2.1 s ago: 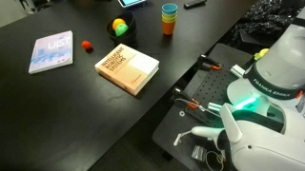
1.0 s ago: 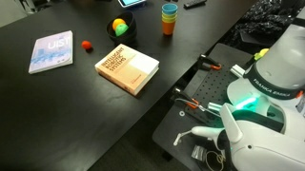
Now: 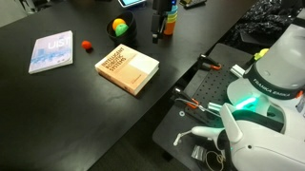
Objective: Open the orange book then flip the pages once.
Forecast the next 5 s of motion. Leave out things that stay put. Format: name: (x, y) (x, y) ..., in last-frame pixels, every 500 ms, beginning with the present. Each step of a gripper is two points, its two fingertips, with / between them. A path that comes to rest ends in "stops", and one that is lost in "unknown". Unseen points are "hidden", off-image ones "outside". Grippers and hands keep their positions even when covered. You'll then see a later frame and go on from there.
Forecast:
orange hardcover book: (127, 69) (127, 69) (127, 69) (127, 69) (127, 69) (127, 69) (127, 67) (126, 65) (125, 63) (124, 62) (125, 66)
gripper: (161, 39)/(156, 44) (157, 47)/(153, 53) (155, 51)/(150, 58) (153, 55)/(147, 62) (148, 55)/(140, 62) (144, 55)/(136, 61) (143, 53)/(133, 57) (139, 49)/(128, 52) (132, 50)/(120, 53) (123, 52)/(112, 58) (108, 51)/(98, 58)

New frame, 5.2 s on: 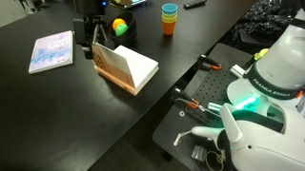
orange hardcover book: (125, 68) (111, 75) (114, 84) stops
gripper: (102, 52)/(91, 59) (94, 60)/(79, 63) (121, 52)/(110, 53) (144, 55)/(133, 55) (154, 62)/(144, 65) (159, 64)/(152, 68) (160, 63)/(154, 69) (159, 62)/(152, 68) (156, 62)/(147, 67) (153, 64)/(144, 67) (150, 63)/(140, 66)

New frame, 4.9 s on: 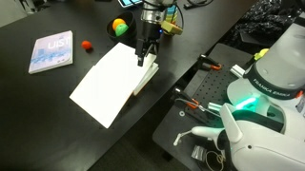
gripper: (151, 64)/(141, 67) (149, 61)/(141, 65) (151, 55)/(144, 61) (151, 57)/(142, 61) (149, 60)/(144, 62) (145, 61)/(144, 61) (141, 62)/(141, 63) (135, 62)/(134, 65) (126, 67)/(118, 74) (122, 75)/(112, 83) (112, 83)/(105, 94)

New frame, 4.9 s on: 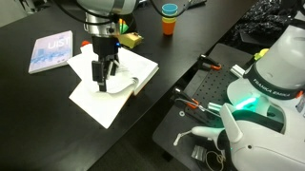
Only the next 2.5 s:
gripper: (113, 81)/(105, 91) (110, 96)/(105, 111) (108, 107)/(106, 124) (110, 106)/(106, 120) (117, 71)/(112, 78) (125, 54)/(121, 64)

